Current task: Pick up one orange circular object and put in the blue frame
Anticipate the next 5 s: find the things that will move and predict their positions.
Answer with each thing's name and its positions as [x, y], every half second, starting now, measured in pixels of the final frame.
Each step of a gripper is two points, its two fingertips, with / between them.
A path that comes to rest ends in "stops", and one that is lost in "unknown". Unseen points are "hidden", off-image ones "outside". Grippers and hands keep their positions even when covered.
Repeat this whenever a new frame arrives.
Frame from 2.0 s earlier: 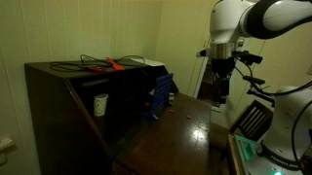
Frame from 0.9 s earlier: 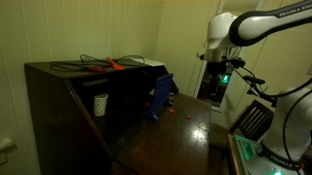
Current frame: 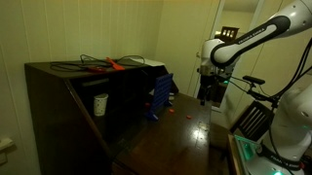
gripper: [208, 100]/[203, 105] [208, 102]/[203, 106] [203, 107]/[199, 111] [194, 110]/[191, 115] [191, 111]/[187, 116] [191, 113]/[189, 117] [189, 113]/[187, 117] [189, 115]/[188, 116] [188, 115]/[188, 115] [189, 114]/[188, 117] [189, 112]/[187, 117]

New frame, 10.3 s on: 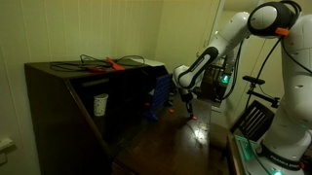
orange disc: [195, 118] [195, 118] hidden hidden hidden hidden hidden hidden hidden [179, 74] [179, 74]
gripper: [192, 116]/[192, 116] [193, 114]/[193, 117] [194, 113]/[195, 118] [195, 114]/[195, 119] [195, 116]/[196, 118] [195, 116]/[196, 118] [194, 112]/[194, 114] [192, 105]/[191, 106] [188, 92]/[187, 93] [184, 77]/[182, 78] [180, 73]/[178, 73]

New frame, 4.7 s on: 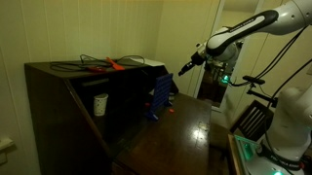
orange disc: [179, 74] [178, 73] [177, 73] [176, 72] [174, 72] [172, 72] [172, 73] [171, 73] stops
gripper: [181, 74]/[179, 74] [180, 73]/[178, 73] [179, 73]/[177, 73] [178, 71]/[176, 72] [176, 70]/[175, 71] [174, 71]/[172, 72] [173, 72]/[172, 73] stops

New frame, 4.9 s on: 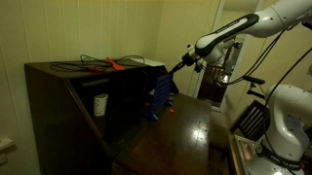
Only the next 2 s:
gripper: [171, 72]/[170, 73] [171, 73]/[170, 74] [172, 72]/[169, 74] [174, 70]/[169, 72] [179, 71]/[175, 72]

